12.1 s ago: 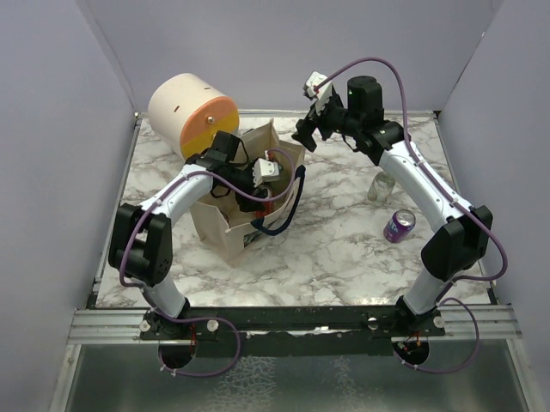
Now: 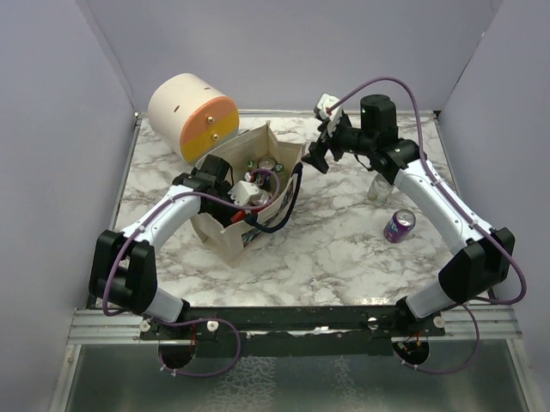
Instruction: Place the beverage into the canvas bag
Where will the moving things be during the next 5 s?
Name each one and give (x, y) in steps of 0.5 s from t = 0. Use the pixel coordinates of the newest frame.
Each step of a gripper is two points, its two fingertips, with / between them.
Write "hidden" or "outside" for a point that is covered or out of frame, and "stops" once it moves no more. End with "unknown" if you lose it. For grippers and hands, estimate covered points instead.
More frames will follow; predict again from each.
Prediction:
red cola can: (240, 214) hidden hidden hidden hidden (236, 195) (237, 196) (236, 199) (236, 203) (235, 205) (236, 208)
left gripper: (235, 219)/(246, 209) (239, 224)/(248, 215) (240, 225)/(249, 215) (236, 222)/(247, 213) (233, 212)/(245, 202) (231, 202)/(243, 191) (230, 203)/(243, 192) (229, 206)/(242, 195) (229, 210)/(242, 198) (229, 212)/(242, 201) (230, 214)/(243, 203)
right gripper: (303, 159)/(325, 173) (304, 159)/(327, 173) (304, 159)/(327, 173) (304, 159)/(327, 173) (301, 157)/(323, 171) (298, 155)/(320, 169) (289, 165)/(312, 177) (287, 184)/(309, 192) (285, 203)/(307, 207) (290, 223)/(310, 229) (283, 213)/(310, 247)

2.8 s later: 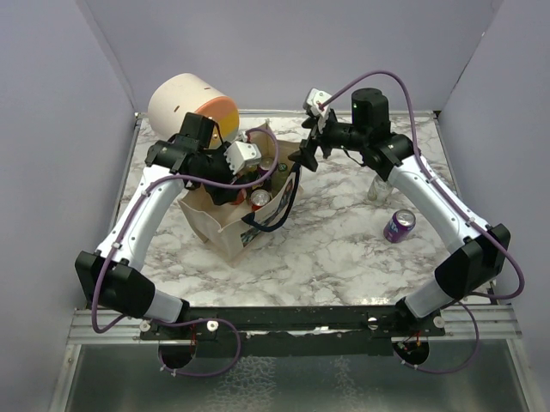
red cola can: (237, 195) (237, 198) (236, 201) (235, 205) (235, 207) (237, 210) hidden hidden hidden (242, 211) hidden
left gripper: (230, 202)/(243, 191) (230, 205)/(243, 194) (229, 208)/(242, 197) (229, 211)/(242, 200) (229, 213)/(242, 202) (231, 216)/(244, 205) (235, 218)/(247, 208) (238, 220)/(250, 210) (239, 221)/(250, 210) (235, 216)/(248, 206) (238, 220)/(250, 210)
right gripper: (290, 157)/(313, 171) (288, 176)/(310, 186) (286, 195)/(308, 201) (286, 216)/(307, 218) (285, 216)/(311, 242) (281, 212)/(307, 245) (279, 210)/(303, 241) (278, 207)/(300, 237) (278, 206)/(299, 235) (283, 196)/(301, 234) (283, 196)/(299, 234)

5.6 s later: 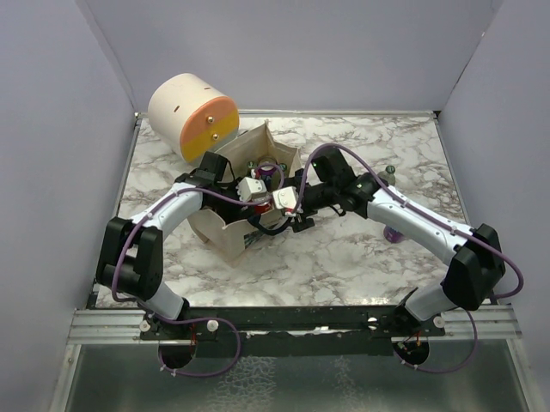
clear glass bottle: (382, 186) (382, 186) (382, 186) hidden (382, 186) (382, 186) (382, 186) (382, 186) (382, 186) (382, 187) (367, 133)
left gripper: (239, 221)/(250, 210) (238, 221)/(250, 210) (233, 219)/(247, 209) (226, 199)/(243, 186) (231, 167)/(248, 145) (230, 154)/(245, 127) (229, 152)/(243, 123) (229, 152)/(243, 123) (229, 153)/(243, 123) (226, 153)/(240, 124) (210, 163)/(223, 135)
right gripper: (283, 191)/(297, 231) (284, 178)/(294, 225) (283, 166)/(291, 219) (287, 191)/(312, 202) (360, 166)/(382, 165) (381, 172)/(398, 167) (382, 179)/(396, 174) (384, 179)/(396, 174) (385, 178)/(395, 174) (386, 178)/(394, 174) (374, 122)/(382, 131)

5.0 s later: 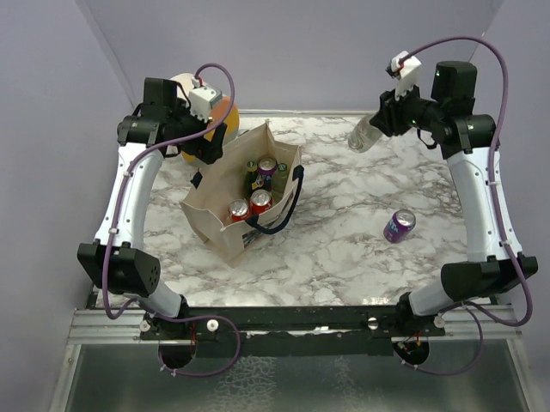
clear glass bottle: (367, 132) (317, 138) (266, 175) (239, 198) (232, 209) (233, 214) (235, 217) (234, 219) (233, 220) stops
left gripper: (210, 163)/(223, 135) (196, 184)/(212, 153) (197, 187)/(207, 176) stops
right gripper: (374, 121)/(382, 130) (316, 118)/(326, 128) (261, 157)/(272, 162) (232, 184)/(242, 186) (226, 201)/(236, 202) (227, 207)/(238, 208) (230, 212)/(240, 213) (231, 214)/(242, 215) stops

